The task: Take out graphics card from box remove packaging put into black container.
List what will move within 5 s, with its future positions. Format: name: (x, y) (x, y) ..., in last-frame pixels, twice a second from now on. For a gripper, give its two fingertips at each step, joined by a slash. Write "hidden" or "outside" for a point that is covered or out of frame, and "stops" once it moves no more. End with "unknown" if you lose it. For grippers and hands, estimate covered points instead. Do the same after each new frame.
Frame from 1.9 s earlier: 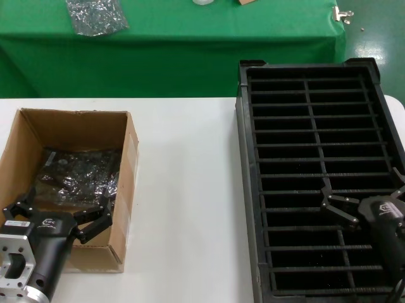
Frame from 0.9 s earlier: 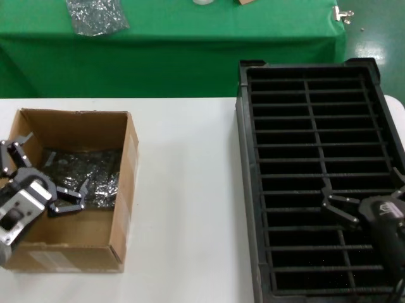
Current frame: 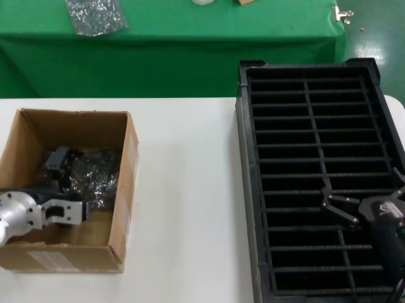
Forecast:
translucent anti-static bag: (77, 178) (77, 178) (77, 174) (77, 169) (73, 166) (67, 165) (58, 135) (98, 128) (146, 165) stops
graphics card: (77, 177) (77, 177) (77, 174) (77, 170) (74, 166) (68, 166) (58, 137) (98, 131) (146, 165) stops
robot's left gripper: (80, 154)/(80, 206) (85, 146)/(83, 194) (85, 147)/(83, 184) (79, 158)/(78, 178) (80, 163)/(80, 171) (74, 159)/(75, 163) (60, 121)/(61, 124) (95, 112)/(96, 116) (145, 146)/(146, 150) stops
robot's right gripper: (323, 181)/(390, 171) (323, 181)/(390, 171) (323, 181)/(390, 171) (323, 181)/(390, 171) (323, 181)/(390, 171) (323, 181)/(390, 171) (323, 181)/(390, 171) (323, 181)/(390, 171) (323, 181)/(390, 171) (296, 170)/(362, 155) (213, 151)/(276, 125)

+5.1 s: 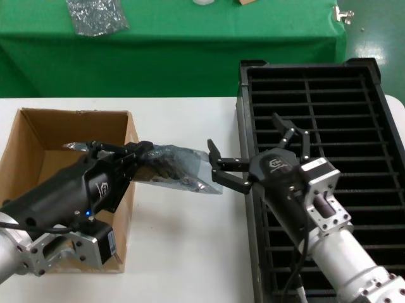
robot's right gripper: (209, 145)/(271, 119) (235, 129)/(285, 108) (239, 156)/(265, 138) (215, 169)/(222, 162) (209, 174)/(212, 171) (209, 180)/(212, 177) (225, 178)/(228, 175) (206, 178)/(208, 175) (198, 173)/(201, 170) (191, 168)/(193, 165) (183, 174)/(185, 171)

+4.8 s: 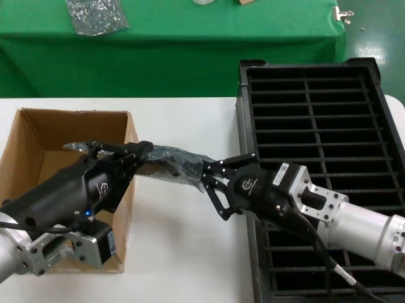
translucent anti-static bag: (144, 161) (142, 161) (141, 160) (140, 158) (140, 156) (148, 139) (151, 138) (151, 143) stops
graphics card: (146, 162) (145, 162) (145, 161) (145, 161) (151, 160) (215, 140) (283, 116) (312, 104) (307, 124) (297, 160) (310, 190)
robot's right gripper: (187, 171)/(189, 168) (179, 177)/(182, 172) (175, 180)/(183, 165) (169, 176)/(175, 167) (177, 174)/(181, 167) (237, 154)/(242, 146) (329, 130)/(335, 122) (342, 124)/(349, 116) (341, 124)/(348, 116) (321, 169)/(324, 160) (325, 209)/(325, 200)

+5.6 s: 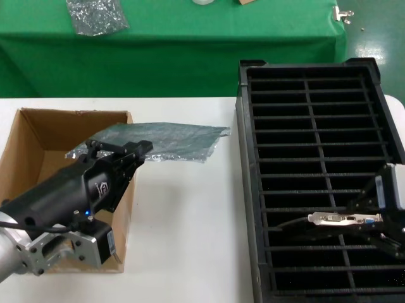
translucent anti-static bag: (151, 143) (151, 143) (151, 143) (151, 143) (151, 143) (151, 143) (151, 143) (158, 150) (170, 162) (182, 173) (187, 184)
graphics card: (326, 227) (328, 226) (329, 225) (331, 224) (328, 225) (325, 224) (318, 225) (313, 226) (309, 228) (306, 229) (305, 230)
robot's left gripper: (146, 147)/(147, 151) (146, 147)/(147, 151) (146, 147)/(147, 151) (146, 147)/(147, 151) (146, 147)/(147, 151) (146, 147)/(147, 151) (146, 147)/(147, 151) (146, 147)/(147, 151) (146, 147)/(147, 151) (167, 165)/(169, 169) (185, 205)/(188, 207)
robot's right gripper: (348, 226)/(346, 217) (345, 227)/(344, 218) (352, 219)/(350, 209) (353, 224)/(351, 214) (351, 223)/(349, 214) (348, 223)/(345, 214) (342, 215)/(339, 206) (336, 218)/(330, 195) (337, 221)/(327, 177) (344, 232)/(328, 164) (347, 236)/(329, 159)

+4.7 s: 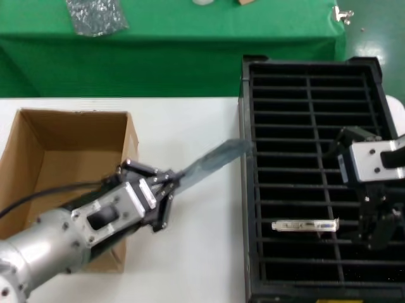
translucent anti-static bag: (187, 178) (187, 189) (188, 199) (185, 211) (179, 224) stops
robot's left gripper: (179, 176)/(181, 180) (176, 209)/(179, 210) (173, 188)/(178, 189) (162, 136)/(184, 147) (149, 93)/(192, 122) (149, 100)/(209, 139) (134, 112)/(201, 147) (103, 132)/(172, 156) (61, 166)/(130, 176) (38, 190)/(107, 193) (38, 190)/(107, 193)
robot's right gripper: (346, 234)/(329, 161) (347, 236)/(329, 158) (347, 236)/(329, 158) (347, 236)/(329, 158) (312, 238)/(297, 161) (232, 232)/(232, 152) (192, 199)/(217, 122) (212, 159)/(262, 103) (281, 158)/(345, 133) (325, 181)/(393, 171) (325, 181)/(393, 171)

